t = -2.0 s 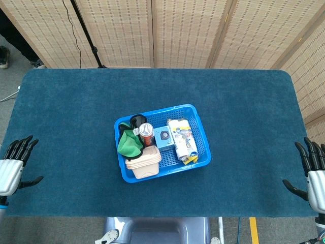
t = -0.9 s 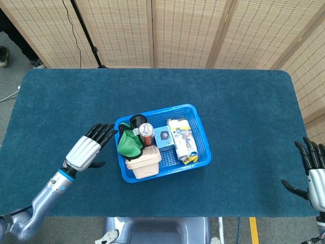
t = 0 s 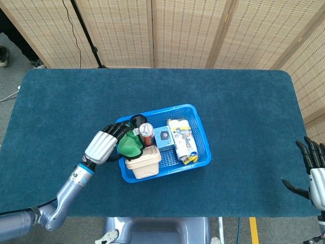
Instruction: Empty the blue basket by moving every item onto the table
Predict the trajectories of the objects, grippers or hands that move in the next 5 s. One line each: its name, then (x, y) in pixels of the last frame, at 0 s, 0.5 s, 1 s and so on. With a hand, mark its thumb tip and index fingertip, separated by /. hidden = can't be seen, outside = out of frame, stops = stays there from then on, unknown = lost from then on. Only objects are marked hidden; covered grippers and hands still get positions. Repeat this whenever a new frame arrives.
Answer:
green and grey cloth: (131, 138) (132, 136) (125, 131) (102, 118) (58, 114) (64, 118) (69, 120) stops
stack of beige food containers: (144, 162) (144, 162) (144, 162) (144, 162) (144, 162) (144, 162) (144, 162) (144, 162) (144, 162) (145, 161) (132, 146)
left robot hand: (122, 156)/(132, 129) (121, 146)/(125, 137) (108, 137)/(114, 127) (72, 112)/(76, 99) (49, 103)/(48, 85) (59, 127)/(62, 88) (100, 163)/(108, 123) (123, 184)/(135, 146) (137, 186)/(149, 150) (140, 179)/(151, 143) (130, 162)/(136, 133)
right robot hand: (282, 180)/(296, 141) (282, 180)/(296, 141) (282, 181)/(294, 142) (280, 183)/(291, 144) (276, 183)/(285, 145) (274, 184)/(283, 145) (274, 184)/(284, 145) (276, 184)/(285, 144) (277, 183)/(287, 144) stops

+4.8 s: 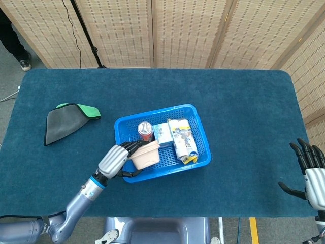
stack of beige food containers: (144, 155) (109, 127) (76, 116) (69, 132) (75, 147) stops
red soda can: (146, 133) (141, 132) (139, 132) (139, 132) (139, 132) (139, 132) (139, 132) (139, 132) (138, 125) (105, 97) (102, 118)
left robot hand: (142, 170)/(150, 143) (107, 146)/(108, 114) (77, 133)/(69, 97) (80, 139)/(75, 101) (107, 145)/(111, 107) (126, 143)/(133, 111) (134, 140)/(141, 118) (138, 137)/(144, 121) (135, 129)/(141, 112) (100, 102)/(103, 83) (97, 115)/(97, 86)
right robot hand: (279, 182)/(290, 143) (277, 184)/(288, 144) (275, 185)/(285, 145) (274, 185)/(284, 145) (275, 184)/(284, 144) (276, 183)/(285, 143) (277, 182)/(287, 142) (278, 181)/(288, 142) (278, 181)/(289, 141) (275, 182)/(284, 142) (273, 180)/(280, 142)

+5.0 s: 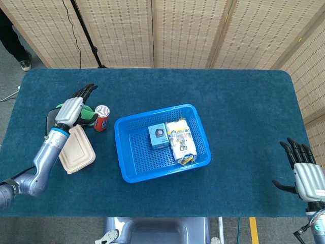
red soda can: (102, 118) (105, 135) (107, 145) (108, 149) stops
small light blue box: (159, 136) (159, 136) (159, 136) (159, 136) (159, 133) (141, 118) (114, 106) (105, 120) (112, 121) stops
left robot hand: (97, 115)/(97, 86) (112, 131)/(116, 98) (137, 147)/(145, 117) (153, 151)/(160, 123) (157, 145)/(163, 121) (139, 130)/(143, 106) (115, 118)/(116, 90) (117, 134)/(122, 100) (143, 152)/(163, 125) (162, 145)/(179, 131) (173, 149)/(189, 138)
right robot hand: (273, 180)/(280, 142) (271, 179)/(278, 140) (273, 178)/(281, 139) (274, 176)/(282, 137) (275, 176)/(284, 136) (274, 176)/(282, 137) (271, 177)/(279, 138) (269, 177)/(276, 138) (272, 173)/(281, 135) (279, 169)/(291, 131) (283, 168)/(297, 130)

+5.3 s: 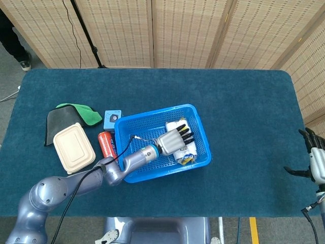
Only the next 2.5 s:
white and yellow pack of rolls: (182, 141) (184, 140) (152, 103) (94, 102) (77, 115) (76, 116)
left robot hand: (177, 149)/(194, 140) (180, 149)/(196, 140) (146, 116)/(163, 100) (87, 115)/(97, 92) (65, 130)/(66, 99) (56, 137)/(50, 100)
right robot hand: (284, 167)/(299, 130) (285, 168)/(300, 131) (280, 169)/(294, 132) (275, 171)/(285, 133) (271, 173)/(280, 134) (270, 173)/(279, 135)

